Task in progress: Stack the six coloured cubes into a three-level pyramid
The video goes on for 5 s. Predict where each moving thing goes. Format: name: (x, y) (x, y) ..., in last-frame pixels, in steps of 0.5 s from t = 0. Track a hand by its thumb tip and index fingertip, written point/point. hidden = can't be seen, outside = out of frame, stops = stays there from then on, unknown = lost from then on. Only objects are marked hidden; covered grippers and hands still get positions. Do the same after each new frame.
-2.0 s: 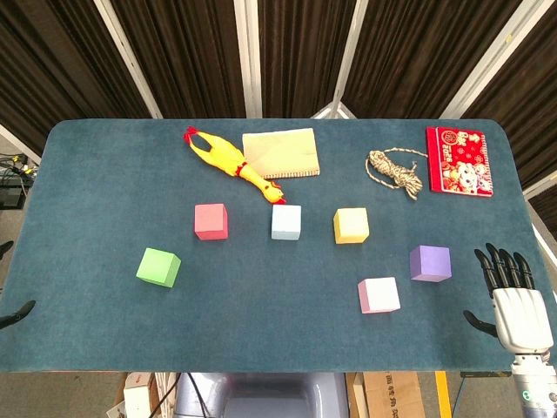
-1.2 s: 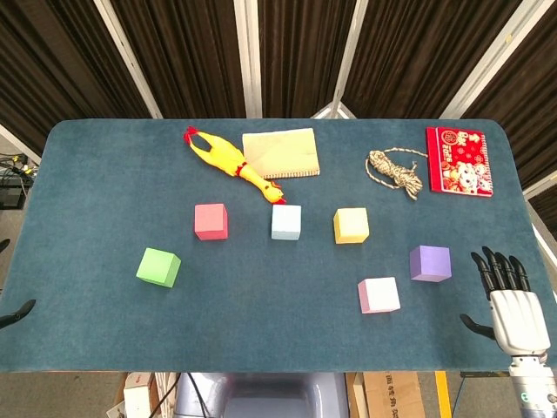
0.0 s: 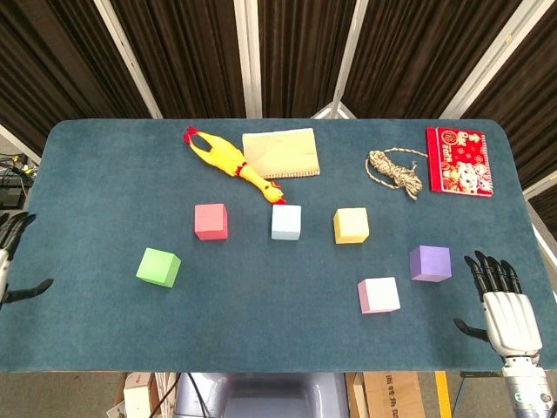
red cube: (211, 221) (211, 221) (211, 221) (211, 221) (211, 221) (211, 221) (211, 220) (210, 221) (211, 218) (225, 214) (241, 218)
left robot hand: (52, 280)/(35, 216) (103, 233)/(94, 175) (160, 231)/(160, 179) (191, 238)/(195, 192) (206, 239)/(209, 197) (215, 237)/(218, 201) (215, 233)/(218, 198) (211, 237)/(214, 201) (213, 233)/(216, 198) (227, 229)/(229, 194) (243, 232)/(245, 198)
right robot hand: (454, 320)/(465, 257) (459, 320)/(469, 258) (459, 318)/(469, 256) (460, 316)/(471, 255) (463, 315)/(475, 253) stops

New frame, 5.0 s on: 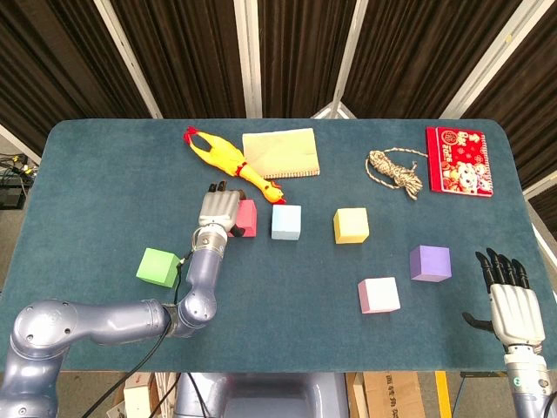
red cube: (241, 218) (249, 220) (255, 221) stops
left robot hand: (243, 232)/(245, 198) (252, 234)/(253, 200) (257, 235)/(259, 201) (259, 235)/(261, 201) (261, 235)/(263, 202) (262, 237)/(264, 201) (262, 236)/(265, 193) (242, 225)/(246, 174) (160, 226)/(158, 172) (75, 254)/(63, 202) (54, 272)/(37, 220)
right robot hand: (463, 313)/(476, 253) (465, 313)/(480, 252) (466, 312)/(481, 252) (468, 311)/(482, 251) (469, 311)/(484, 250) (469, 311)/(486, 250) (470, 310)/(486, 250) (468, 312)/(483, 252) (455, 306)/(465, 245) (427, 283)/(431, 221) (395, 259)/(393, 199)

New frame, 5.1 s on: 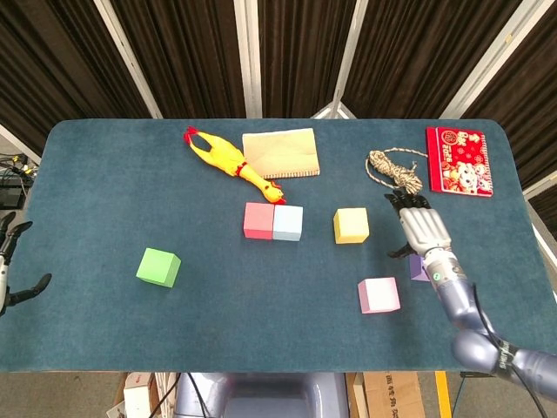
yellow cube: (351, 226) (351, 226) (351, 226) (351, 226) (351, 226) (351, 226) (351, 226) (351, 227) (350, 226) (344, 225) (337, 228)
left robot hand: (50, 275)/(31, 224) (46, 265)/(22, 214) (49, 261)/(24, 212) (49, 261)/(24, 212) (52, 259)/(27, 213) (54, 259)/(31, 215) (55, 259)/(32, 216) (56, 259)/(34, 217) (56, 259)/(34, 217) (50, 256)/(25, 212) (48, 256)/(23, 212)
right robot hand: (389, 254)/(386, 195) (373, 252)/(367, 204) (361, 248)/(356, 201) (353, 245)/(349, 200) (350, 243)/(346, 202) (349, 242)/(346, 204) (348, 242)/(346, 206) (347, 240)/(346, 206) (345, 239)/(344, 205) (339, 239)/(338, 205) (331, 241)/(331, 207)

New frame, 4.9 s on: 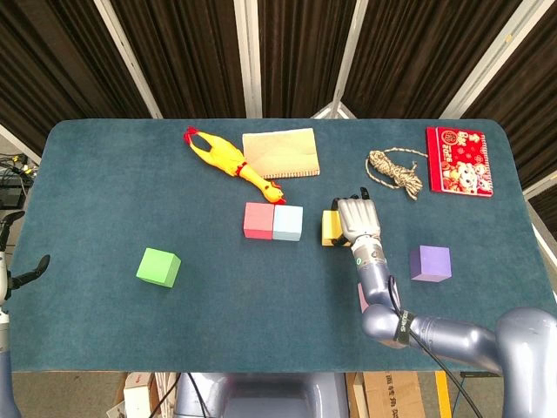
yellow cube: (338, 228) (332, 226) (327, 226) (323, 225) stops
right robot hand: (332, 241)/(332, 207) (326, 240)/(327, 206) (321, 239)/(322, 206) (316, 239)/(317, 205) stops

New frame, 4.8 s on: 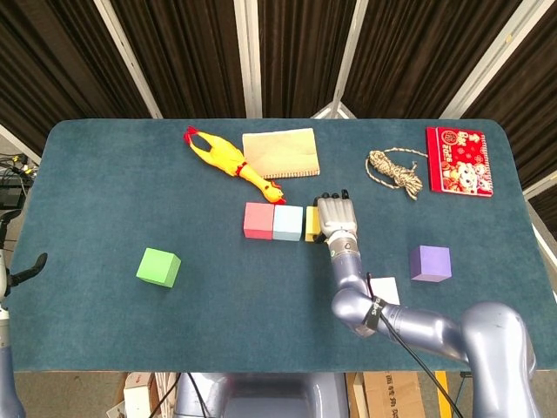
left robot hand: (45, 254)/(21, 212) (47, 254)/(22, 212) (46, 254)/(21, 212) (46, 254)/(20, 212) (46, 254)/(20, 212) (46, 254)/(21, 212) (47, 254)/(22, 212) (48, 254)/(22, 212) (49, 254)/(23, 211) (43, 256)/(14, 210) (38, 257)/(5, 210)
right robot hand: (314, 239)/(315, 205) (315, 239)/(314, 205) (313, 240)/(313, 204) (311, 240)/(311, 204) (310, 241)/(310, 204) (310, 241)/(310, 204) (309, 241)/(309, 203) (308, 241)/(308, 200) (321, 246)/(318, 199) (359, 252)/(360, 202) (401, 258)/(405, 208)

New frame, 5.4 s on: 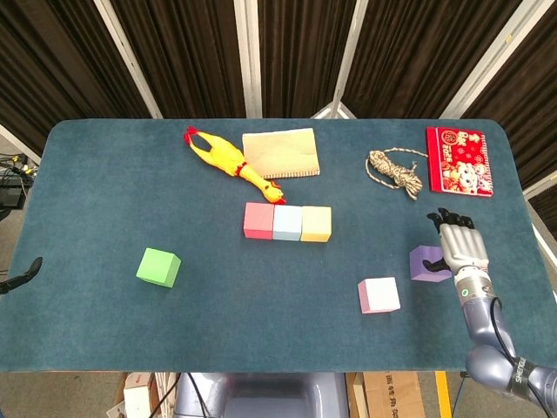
purple cube: (430, 263) (430, 263) (430, 263) (430, 263) (430, 263) (430, 263) (429, 263) (424, 256) (408, 234) (365, 213) (332, 216)
right robot hand: (424, 261)/(427, 216) (434, 273)/(436, 228) (434, 279)/(435, 233) (432, 279)/(434, 235) (429, 278)/(431, 237) (427, 276)/(428, 239) (426, 276)/(427, 242) (420, 269)/(422, 235) (404, 248)/(406, 212) (361, 228)/(362, 190) (327, 231)/(326, 192)

